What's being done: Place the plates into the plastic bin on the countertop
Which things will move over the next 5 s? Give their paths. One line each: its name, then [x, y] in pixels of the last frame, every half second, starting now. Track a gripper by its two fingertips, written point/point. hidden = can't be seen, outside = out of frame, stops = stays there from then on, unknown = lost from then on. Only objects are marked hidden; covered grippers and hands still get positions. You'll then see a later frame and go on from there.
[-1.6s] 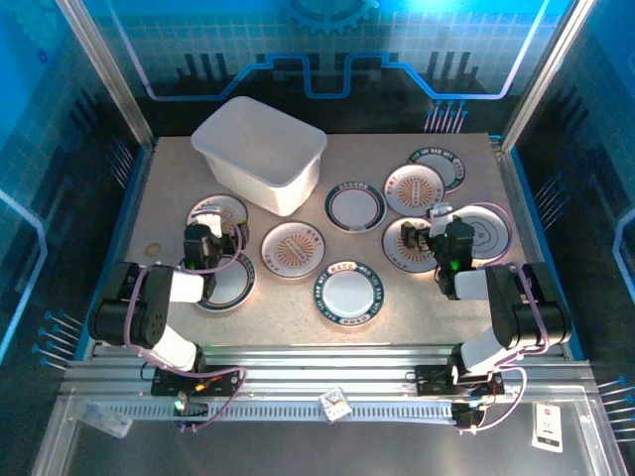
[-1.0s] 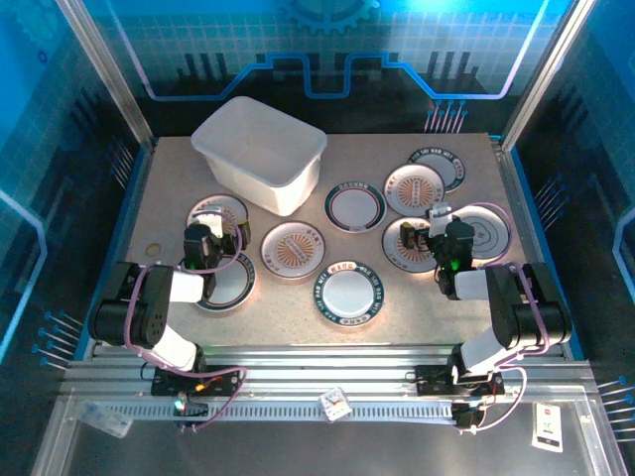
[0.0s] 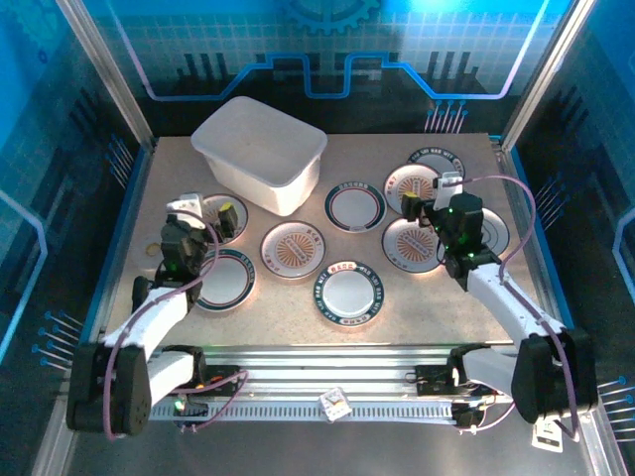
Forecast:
plate with green and red rim: [355, 206] [355, 206] [355, 206] [355, 206] [355, 206] [354, 206] [353, 205] [352, 204] [357, 200] [368, 191] [410, 194]
robot's left gripper: [190, 206]/[226, 204] [185, 190]/[215, 169] [220, 188]/[246, 165] [244, 183]/[266, 164] [231, 174]/[256, 153] [216, 186]/[242, 164] [203, 188]/[229, 166] [201, 188]/[228, 165] [202, 186]/[231, 166] [257, 153]/[291, 159] [278, 168]/[307, 180]
robot's right gripper: [410, 194]/[443, 191] [393, 223]/[418, 229] [379, 236]/[402, 242] [364, 221]/[379, 229] [361, 218]/[373, 229] [361, 224]/[372, 235] [360, 223]/[369, 232] [365, 222]/[367, 224] [372, 218]/[373, 219] [387, 206]/[388, 207] [428, 216]/[429, 216]

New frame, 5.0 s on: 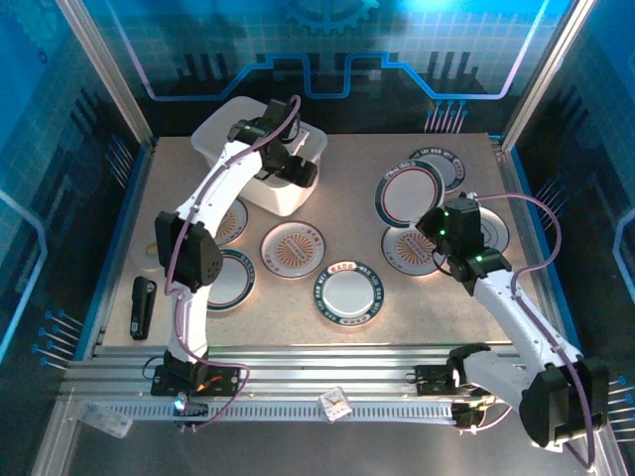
translucent white plastic bin: [261, 155] [266, 158] [271, 162] [290, 168] [309, 174] [309, 174] [309, 174] [309, 174] [309, 176] [306, 178] [303, 178]
plate with green and red rim: [410, 194] [414, 200] [419, 205] [428, 199] [438, 192] [388, 142] [307, 136] [294, 150] [293, 164] [289, 171] [287, 184]
robot's left gripper: [278, 168]/[307, 179] [291, 182]/[312, 190] [312, 180]/[333, 181] [338, 187]/[361, 185] [359, 181]/[386, 177] [277, 139]/[308, 133] [239, 169]/[267, 163] [241, 184]/[264, 180] [246, 194]/[265, 187] [242, 194]/[267, 184] [233, 181]/[261, 172]
robot's right gripper: [428, 215]/[429, 216] [431, 229]/[431, 230] [438, 228]/[439, 228] [447, 230]/[447, 230] [458, 217]/[458, 217] [417, 160]/[418, 161] [334, 143]/[335, 143] [320, 153]/[320, 153] [318, 165]/[318, 165] [312, 177]/[312, 177] [309, 187]/[310, 188]

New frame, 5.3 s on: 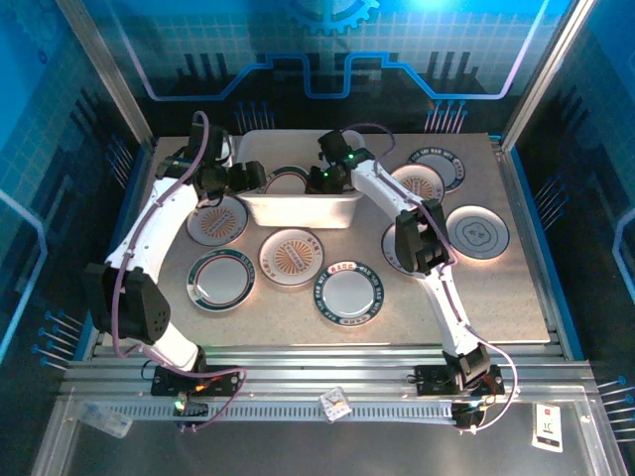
robot's left gripper: [230, 187]/[260, 179] [222, 190]/[254, 183] [209, 203]/[243, 194] [215, 221]/[246, 212] [215, 226]/[246, 216] [214, 228]/[245, 219] [214, 229]/[244, 219] [220, 251]/[247, 237] [232, 259]/[255, 243] [236, 262]/[258, 247] [240, 267]/[261, 251]
robot's right gripper: [307, 194]/[310, 195] [298, 187]/[320, 193] [299, 156]/[327, 159] [338, 205]/[353, 203] [322, 246]/[333, 244] [315, 241]/[327, 240] [320, 247]/[334, 246] [322, 249]/[336, 251] [320, 245]/[333, 249] stops

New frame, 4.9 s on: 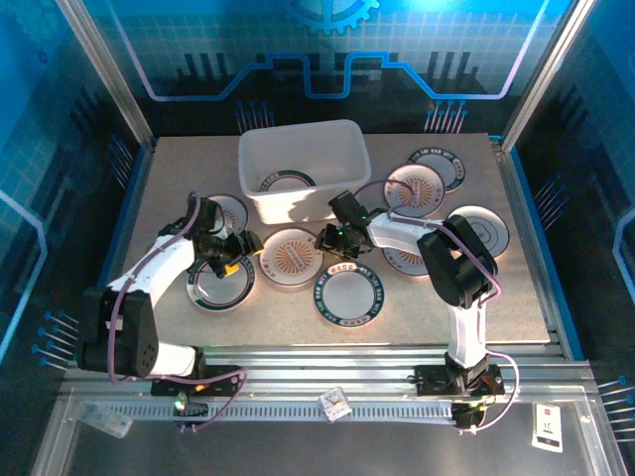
translucent white plastic bin: [305, 171] [305, 171] [305, 171] [305, 171] [305, 171] [305, 171] [305, 171] [305, 171] [305, 172] [306, 172] [313, 182]
plate with orange sunburst: [291, 257] [291, 257] [290, 255] [289, 253] [291, 248] [299, 235] [308, 223] [314, 207] [309, 181] [304, 156] [307, 157]
robot's left gripper: [239, 266]/[260, 251] [239, 267]/[261, 251] [239, 267]/[261, 252] [237, 267]/[259, 252] [231, 257]/[254, 242] [229, 249]/[252, 235] [220, 225]/[246, 212] [221, 205]/[248, 192] [230, 187]/[255, 174] [242, 192]/[259, 187] [250, 196]/[259, 194]
robot's right gripper: [319, 248]/[331, 253] [319, 249]/[329, 253] [314, 250]/[322, 253] [312, 251]/[315, 253] [318, 244]/[319, 245] [327, 241]/[327, 241] [340, 237]/[341, 237] [348, 192]/[349, 192] [329, 135]/[330, 135] [330, 142]/[331, 142] [336, 149]/[336, 149]

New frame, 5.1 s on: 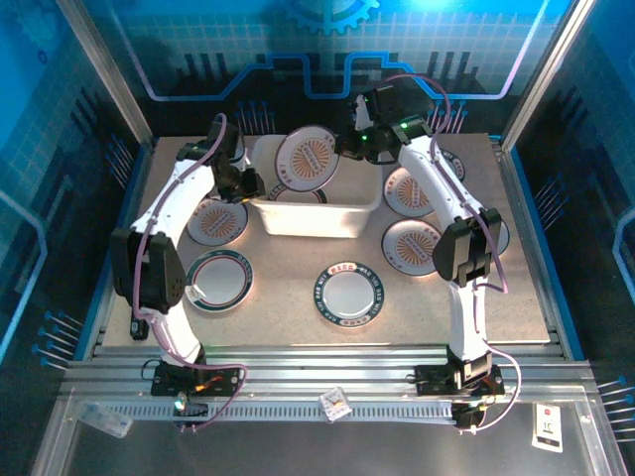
translucent white plastic bin: [316, 185] [317, 198] [317, 200] stops
plate with green and red rim: [298, 202] [300, 215] [299, 218] [299, 221] hidden hidden hidden hidden hidden hidden hidden
plate with orange sunburst: [308, 159] [313, 179] [304, 194] [295, 208] [295, 218] stops
robot's left gripper: [253, 197]/[261, 195] [254, 216]/[263, 213] [244, 216]/[268, 208] [229, 211]/[258, 202] [224, 211]/[253, 203] [221, 216]/[251, 208] [222, 219]/[252, 211] [230, 225]/[258, 217] stops
robot's right gripper: [336, 150]/[336, 150] [341, 169]/[341, 170] [328, 181]/[329, 181] [319, 197]/[319, 197] [315, 211]/[322, 212] [310, 203]/[330, 205] [314, 185]/[339, 185] [369, 200]/[394, 201] [385, 271]/[404, 275] [373, 280]/[388, 283] [372, 283]/[383, 285]

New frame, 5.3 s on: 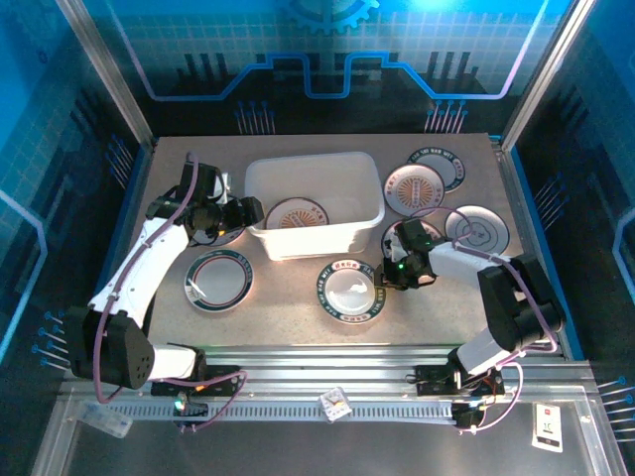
plate with green lettered rim: [351, 291] [344, 288] [353, 283] [361, 279] [386, 262] [416, 227] [397, 182] [318, 179] [298, 194] [293, 204] [296, 214]
robot's left gripper: [232, 224]/[259, 215] [232, 224]/[259, 215] [233, 224]/[260, 215] [234, 223]/[261, 213] [234, 221]/[261, 211] [234, 218]/[261, 208] [234, 217]/[261, 207] [226, 214]/[253, 203] [224, 218]/[251, 207] stops
robot's right gripper: [375, 284]/[381, 285] [376, 280]/[377, 280] [383, 278]/[384, 278] [392, 272]/[393, 273] [419, 260]/[419, 260] [453, 234]/[454, 234] [436, 176]/[436, 177] [346, 172]/[347, 172] [327, 183]/[327, 183] [320, 196]/[321, 196] [322, 207]/[322, 207]

